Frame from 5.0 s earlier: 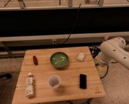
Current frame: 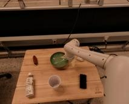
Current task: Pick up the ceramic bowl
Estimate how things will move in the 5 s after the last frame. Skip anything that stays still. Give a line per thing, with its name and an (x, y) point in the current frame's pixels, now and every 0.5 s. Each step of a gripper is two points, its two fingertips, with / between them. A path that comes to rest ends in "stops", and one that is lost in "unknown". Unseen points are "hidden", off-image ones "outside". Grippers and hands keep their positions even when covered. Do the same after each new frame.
robot's right gripper: (73, 67)/(64, 59) (72, 67)/(63, 60) (72, 67)/(62, 59) (72, 67)/(63, 60) (73, 68)/(64, 60) (73, 68)/(63, 61) (74, 67)/(64, 61) (74, 68)/(64, 61) (74, 68)/(64, 61) (75, 68)/(64, 62) (75, 68)/(64, 63)

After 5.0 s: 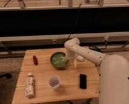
robot's right gripper: (75, 68)/(64, 63) (75, 68)/(64, 63) (75, 69)/(64, 63) (75, 69)/(64, 64) (75, 69)/(64, 64) (76, 69)/(64, 64) (76, 69)/(65, 65) (76, 69)/(64, 65) (76, 69)/(65, 65) (76, 69)/(64, 65) (75, 69)/(64, 64)

